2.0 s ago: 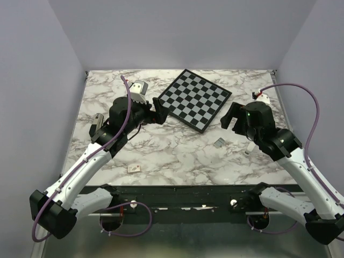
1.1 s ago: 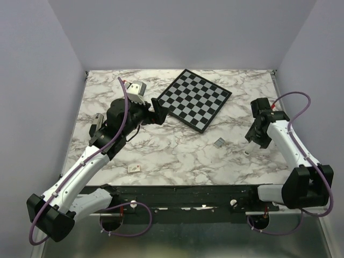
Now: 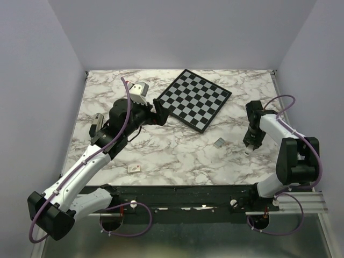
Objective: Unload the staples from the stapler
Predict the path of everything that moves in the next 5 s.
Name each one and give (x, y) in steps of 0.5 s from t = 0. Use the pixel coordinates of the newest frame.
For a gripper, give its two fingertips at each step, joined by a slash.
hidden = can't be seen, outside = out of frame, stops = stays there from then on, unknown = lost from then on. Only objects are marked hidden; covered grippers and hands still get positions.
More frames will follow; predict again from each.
small white stapler: (250, 148) (247, 133) (206, 114) (205, 113) (205, 114) (206, 116) (206, 119) stops
robot's left gripper: (154, 106)/(170, 110) (157, 111)/(171, 113) (177, 113)/(186, 113) (190, 115)/(198, 115) (192, 116)/(200, 116) (196, 122)/(202, 123) (197, 126)/(204, 127) (204, 130)/(204, 130) (206, 130)/(206, 130) (203, 128)/(203, 128) (201, 129)/(201, 129)
robot's right gripper: (249, 147)/(254, 149) (244, 132)/(249, 134) (208, 120)/(211, 120) (206, 119)/(209, 119) (206, 120)/(209, 120) (206, 121)/(209, 121) (206, 124)/(209, 125) (204, 128)/(209, 129) (204, 131)/(210, 132) (206, 132)/(212, 132) (210, 130)/(213, 130)

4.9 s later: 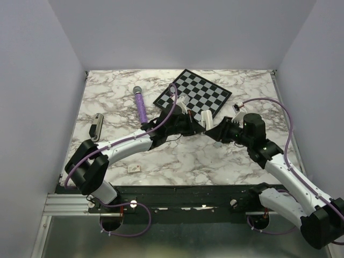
small white stapler: (207, 121) (202, 124) (199, 128) (204, 134) stops
robot's left gripper: (203, 129)/(203, 129) (193, 133)/(193, 133) (190, 140)/(190, 140) (193, 145)/(193, 145) (191, 141)/(191, 141) (191, 142)/(191, 142) (190, 142)/(190, 142) (187, 138)/(189, 140) (167, 119)/(178, 125) (152, 116)/(165, 119) (173, 118)/(180, 126)
robot's right gripper: (208, 131)/(211, 132) (214, 122)/(218, 122) (208, 116)/(214, 115) (205, 107)/(216, 105) (198, 119)/(207, 118) (197, 130)/(204, 131) (197, 131)/(202, 132) (198, 130)/(200, 131) (199, 128)/(202, 127) (202, 125)/(204, 124) (199, 113)/(201, 113)

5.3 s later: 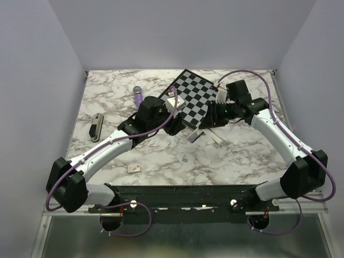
small white stapler: (206, 136) (205, 137) (206, 136) (205, 135) (202, 122) (200, 106) (201, 104) (207, 100) (227, 102) (243, 105) (245, 102)
robot's left gripper: (181, 121)/(185, 126) (187, 125)/(191, 131) (189, 130)/(192, 136) (194, 136)/(194, 136) (194, 129)/(194, 129) (196, 117)/(196, 117) (195, 117)/(195, 117) (190, 119)/(196, 117) (171, 118)/(185, 118) (151, 114)/(167, 114) (148, 117)/(165, 117)
robot's right gripper: (201, 127)/(203, 127) (200, 128)/(202, 128) (199, 127)/(201, 128) (197, 124)/(204, 125) (209, 108)/(222, 107) (203, 115)/(213, 114) (193, 109)/(201, 109) (199, 106)/(199, 106) (234, 97)/(234, 97) (243, 105)/(244, 105) (245, 107)/(247, 108)

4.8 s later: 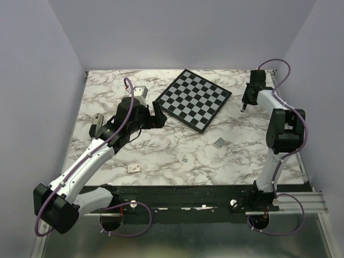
large beige and black stapler: (96, 127) (96, 127) (96, 127) (96, 127) (96, 127) (99, 128) (115, 127) (149, 120) (160, 118) (161, 119) (160, 121)
robot's left gripper: (149, 118)/(166, 118) (144, 118)/(161, 117) (112, 117)/(130, 111) (83, 119)/(98, 113) (86, 124)/(100, 121) (94, 129)/(97, 128) (109, 128)/(112, 127) (148, 124)/(151, 123) (157, 121)/(159, 120) (157, 122)/(159, 121) (156, 124)/(158, 123)
robot's right gripper: (246, 102)/(247, 102) (241, 107)/(248, 109) (241, 103)/(251, 106) (228, 100)/(237, 103) (227, 98)/(235, 100) (226, 99)/(235, 101) (209, 105)/(217, 104) (176, 120)/(182, 118) (163, 126)/(170, 124) (163, 127)/(167, 126) (163, 130)/(168, 128)

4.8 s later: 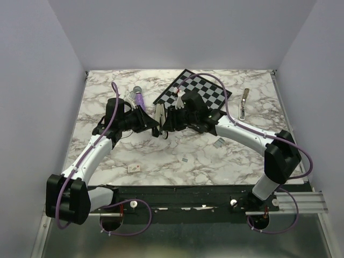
large beige and black stapler: (160, 121) (160, 121) (161, 122) (164, 125) (166, 127) (167, 125) (168, 121) (170, 119) (171, 121) (171, 132) (168, 153)
robot's left gripper: (156, 124)/(158, 123) (155, 124)/(158, 123) (157, 126)/(159, 125) (158, 127)/(163, 124) (160, 128)/(168, 125) (161, 134)/(169, 131) (165, 136)/(168, 135) (159, 129)/(162, 128) (153, 126)/(157, 125) (150, 111)/(154, 110) (150, 99)/(151, 99)
robot's right gripper: (162, 129)/(167, 127) (164, 130)/(169, 128) (165, 130)/(165, 130) (168, 135)/(168, 135) (170, 133)/(170, 133) (172, 130)/(172, 130) (172, 129)/(172, 129) (174, 125)/(174, 125) (178, 131)/(178, 131) (184, 151)/(184, 151) (179, 162)/(179, 162)

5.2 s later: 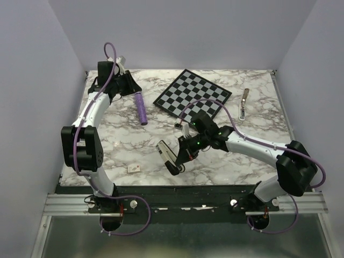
large beige and black stapler: (170, 157) (173, 128) (173, 122) (174, 121) (174, 120) (171, 129) (169, 132) (168, 128) (165, 121) (163, 113) (163, 113)
robot's left gripper: (138, 90)/(141, 89) (151, 118)/(161, 116) (162, 132)/(174, 130) (169, 132)/(172, 131) (160, 124)/(164, 123) (155, 104)/(159, 103) (157, 104)/(164, 103) (145, 96)/(156, 94) (142, 106)/(151, 104) (152, 111)/(158, 110) (163, 114)/(166, 115)
robot's right gripper: (176, 163)/(176, 163) (176, 137)/(176, 137) (176, 130)/(176, 130) (176, 129)/(176, 129) (181, 131)/(181, 131) (183, 154)/(183, 154) (178, 154)/(178, 154) (173, 152)/(173, 152) (171, 142)/(171, 142) (171, 138)/(171, 138) (170, 138)/(170, 138)

